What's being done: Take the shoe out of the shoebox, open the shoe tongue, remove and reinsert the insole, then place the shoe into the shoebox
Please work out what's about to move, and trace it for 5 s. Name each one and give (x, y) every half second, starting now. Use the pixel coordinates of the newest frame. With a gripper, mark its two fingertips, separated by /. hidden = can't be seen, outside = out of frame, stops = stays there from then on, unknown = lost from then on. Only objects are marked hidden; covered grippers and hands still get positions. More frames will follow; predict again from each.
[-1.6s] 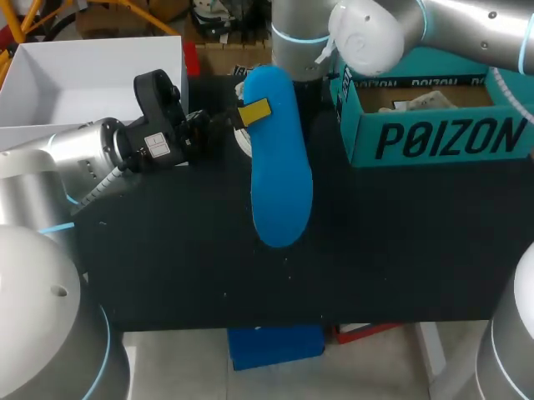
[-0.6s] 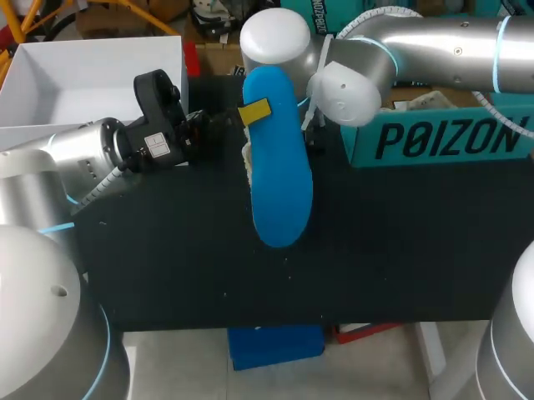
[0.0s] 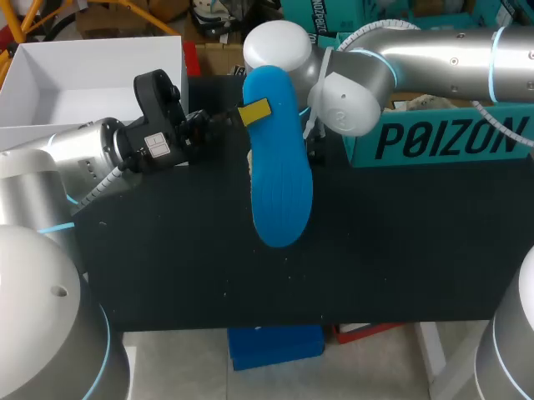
robot's left gripper: (270, 99)/(269, 100) (270, 99)/(269, 100) (270, 99)/(269, 100) (270, 99)/(269, 100) (270, 99)/(269, 100) (270, 99)/(269, 100) (270, 99)/(269, 100) (270, 99)/(269, 100) (270, 99)/(269, 100) (266, 94)/(266, 96) (269, 128)/(269, 133)
robot's right gripper: (293, 188)/(295, 188) (291, 194)/(296, 194) (275, 182)/(309, 182) (280, 173)/(319, 174) (288, 151)/(322, 161) (301, 150)/(328, 165) (313, 137)/(331, 160) (324, 129)/(331, 155) (327, 143)/(328, 168) stops

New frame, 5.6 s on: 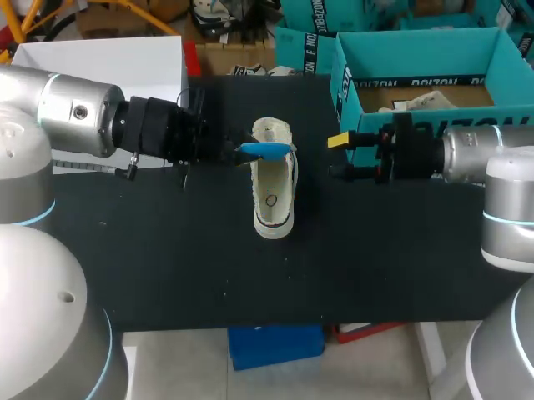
white and blue insole: (265, 151) (262, 161) (264, 238) (244, 258) (252, 245) (262, 217) (273, 189) (278, 177) stops
robot's left gripper: (266, 145)/(265, 150) (270, 155)/(268, 160) (272, 263)/(270, 266) (250, 293)/(249, 296) (258, 279)/(258, 281) (269, 234)/(268, 236) (275, 209)/(274, 211) (281, 209)/(280, 211) stops
robot's right gripper: (327, 144)/(328, 169) (327, 144)/(328, 169) (327, 144)/(328, 169) (327, 144)/(328, 169) (327, 144)/(328, 169) (327, 144)/(328, 169) (327, 144)/(328, 169) (327, 144)/(328, 169) (318, 156)/(317, 179) (305, 159)/(304, 181) (288, 160)/(289, 178)

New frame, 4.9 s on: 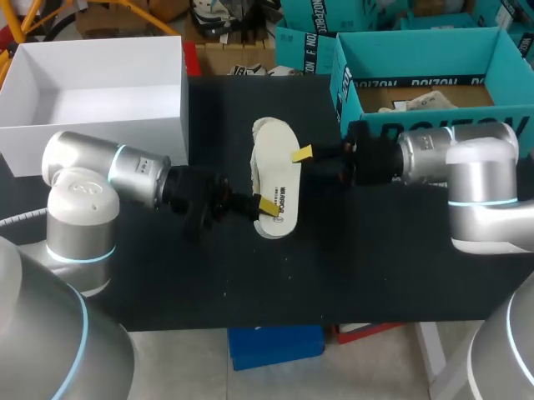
robot's left gripper: (280, 209)/(280, 211) (280, 209)/(280, 211) (281, 209)/(280, 211) (281, 209)/(280, 211) (281, 209)/(280, 211) (279, 190)/(268, 212) (271, 167)/(245, 194) (288, 159)/(247, 182) (306, 162)/(257, 178) (310, 160)/(259, 173) (311, 159)/(260, 172)
robot's right gripper: (291, 159)/(291, 180) (283, 159)/(284, 175) (286, 160)/(287, 170) (287, 164)/(287, 165) stops

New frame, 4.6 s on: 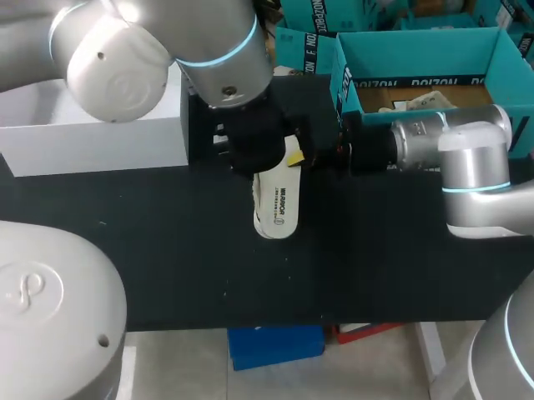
robot's left gripper: (311, 159)/(260, 172) (310, 162)/(259, 174) (313, 156)/(264, 165) (309, 138)/(262, 146) (306, 124)/(261, 131) (297, 113)/(254, 118) (297, 102)/(254, 108) (300, 116)/(256, 121) (304, 142)/(258, 147) (309, 171)/(261, 176) (317, 183)/(268, 191)

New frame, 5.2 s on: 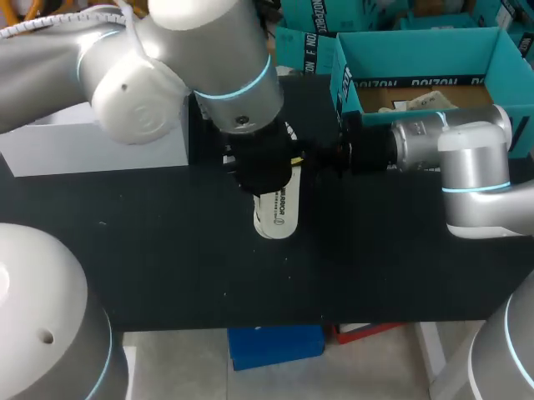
robot's left gripper: (315, 178)/(267, 189) (288, 163)/(245, 183) (260, 155)/(230, 181) (240, 146)/(236, 181) (235, 146)/(248, 182) (242, 159)/(248, 194) (242, 160)/(243, 191) (243, 166)/(247, 197) (240, 165)/(242, 195) (247, 159)/(246, 185) (255, 144)/(253, 170)

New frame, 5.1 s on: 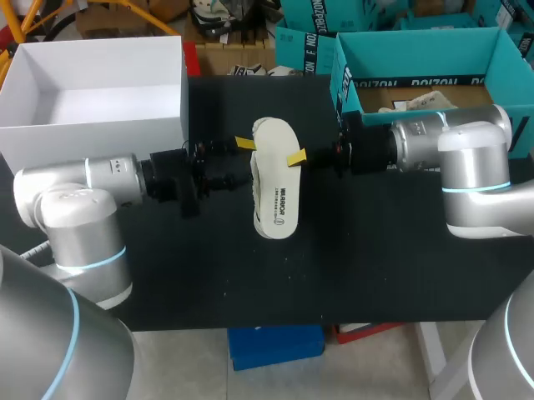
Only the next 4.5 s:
white and blue insole: (278, 178) (278, 178) (278, 178) (278, 178) (278, 178) (279, 184) (272, 201) (260, 225) (250, 240) (244, 249)
robot's left gripper: (257, 144)/(256, 171) (266, 146)/(264, 172) (272, 151)/(271, 169) (276, 152)/(275, 165) (276, 156)/(276, 158) (276, 162)/(276, 164) (269, 179)/(268, 180) (257, 205)/(256, 207) (248, 219)/(247, 221) (244, 228)/(243, 230)
robot's right gripper: (287, 163)/(287, 164) (287, 163)/(287, 164) (287, 163)/(287, 164) (287, 163)/(287, 164) (287, 163)/(287, 164) (290, 158)/(291, 166) (309, 159)/(313, 183) (329, 168)/(340, 196) (349, 181)/(365, 214) (356, 189)/(377, 224)

